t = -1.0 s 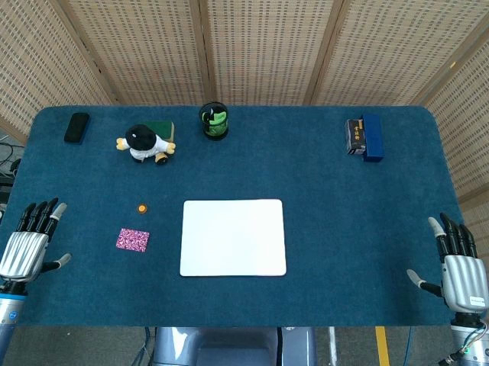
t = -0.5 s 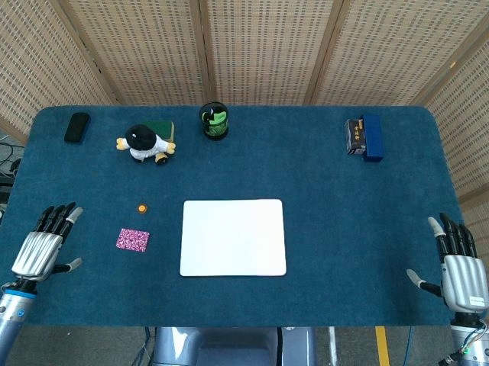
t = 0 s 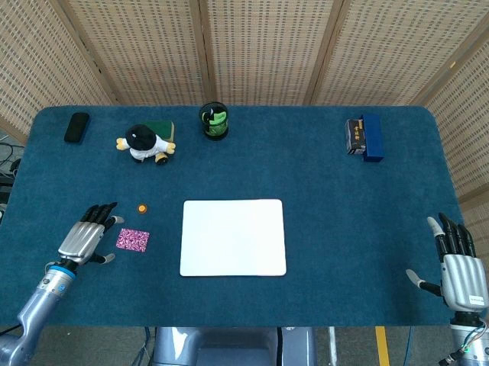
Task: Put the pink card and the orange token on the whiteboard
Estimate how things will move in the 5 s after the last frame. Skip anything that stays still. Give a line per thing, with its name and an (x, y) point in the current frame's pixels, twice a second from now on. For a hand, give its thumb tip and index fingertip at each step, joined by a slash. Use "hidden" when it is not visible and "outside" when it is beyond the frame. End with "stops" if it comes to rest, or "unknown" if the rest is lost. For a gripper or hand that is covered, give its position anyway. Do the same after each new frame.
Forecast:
pink patterned card: (133, 240) (133, 240) (133, 240) (133, 240) (131, 242) (130, 240) (136, 234) (162, 223) (203, 232) (211, 233) (211, 233)
left robot hand: (114, 255)/(123, 220) (123, 252)/(131, 223) (125, 252)/(133, 224) (126, 252)/(134, 226) (126, 251)/(131, 230) (125, 249)/(130, 228) (130, 244)/(136, 222) (155, 233)/(162, 210) (195, 240)/(204, 219) (198, 242)/(215, 203) (168, 225)/(179, 190)

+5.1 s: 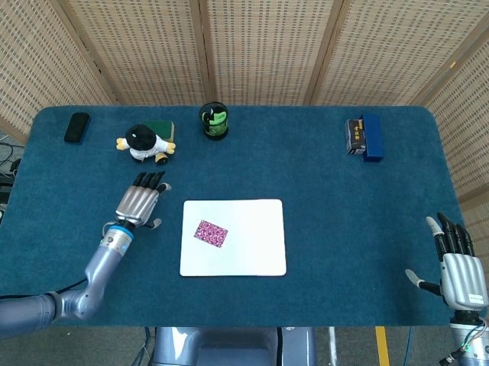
round orange token: hidden (142, 208) (142, 208) (142, 208) (142, 208) (142, 209) (147, 209) (172, 217) (199, 229) (206, 232) (208, 234)
left robot hand: (160, 221)/(170, 188) (127, 215)/(131, 192) (131, 217)/(136, 197) (138, 217)/(142, 199) (141, 217)/(144, 201) (141, 215)/(143, 203) (146, 215)/(149, 202) (171, 223)/(175, 210) (197, 236)/(203, 223) (204, 239)/(209, 225) (198, 236)/(214, 196)

